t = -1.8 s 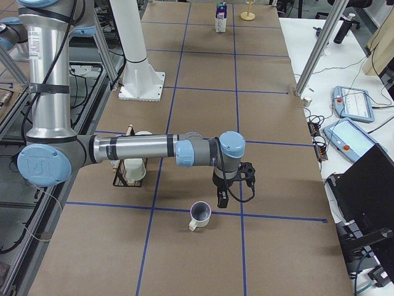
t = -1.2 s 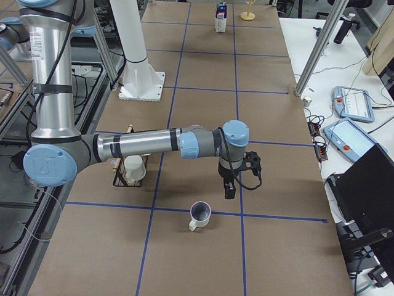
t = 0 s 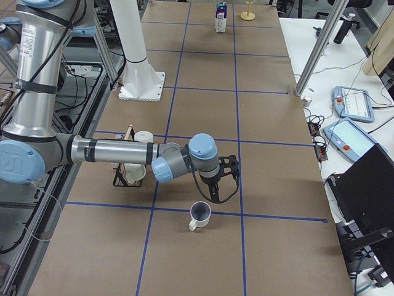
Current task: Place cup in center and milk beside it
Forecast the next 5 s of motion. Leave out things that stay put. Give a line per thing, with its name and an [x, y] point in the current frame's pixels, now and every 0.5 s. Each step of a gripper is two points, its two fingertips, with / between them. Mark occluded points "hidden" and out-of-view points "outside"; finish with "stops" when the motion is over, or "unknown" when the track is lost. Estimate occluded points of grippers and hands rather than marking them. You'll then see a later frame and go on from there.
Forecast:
white mug with dark interior: [200, 215] [200, 215] [199, 215] [210, 203] [230, 176] [242, 122] [226, 100] [212, 81] [211, 82] stops
right gripper: [215, 202]/[215, 197] [209, 205]/[209, 201] [203, 208]/[203, 204] [211, 197]/[211, 193] [231, 169]/[231, 166] [243, 115]/[243, 112] [227, 94]/[227, 91] [215, 75]/[215, 73] [222, 74]/[222, 72] [230, 73]/[230, 71] [240, 75]/[240, 73]

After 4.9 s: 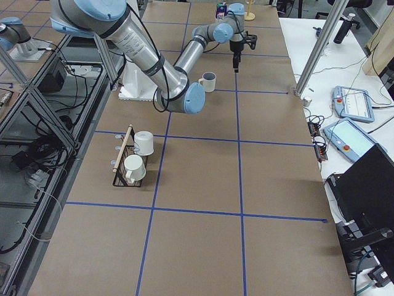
blue and white milk carton: [221, 18] [221, 18] [221, 18] [221, 18] [221, 18] [221, 18] [221, 18] [221, 18] [224, 20] [221, 33] [215, 50]
right gripper: [236, 72]/[236, 70] [258, 106]/[259, 103] [244, 162]/[245, 158] [229, 217]/[230, 212] [227, 219]/[228, 215] [227, 220]/[228, 215] [227, 220]/[228, 215] [227, 220]/[228, 215] [227, 221]/[227, 216] stops
left gripper: outside outside outside outside [221, 4]/[221, 2] [221, 5]/[221, 3] [221, 7]/[221, 4] [222, 8]/[222, 5] [225, 9]/[225, 7] [221, 23]/[221, 20] [215, 40]/[215, 37]

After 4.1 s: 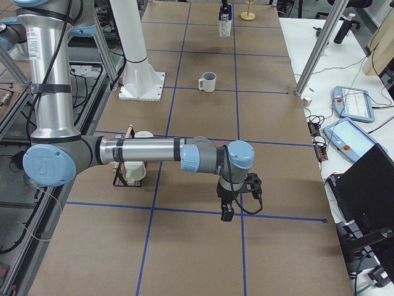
blue and white milk carton: [225, 21] [219, 38] [213, 54] [209, 67] stops
left gripper: [225, 10]/[225, 7] [219, 27]/[219, 24] [213, 44]/[213, 42] [210, 55]/[210, 52] [217, 46]/[217, 44] [223, 38]/[223, 35] outside outside outside outside outside

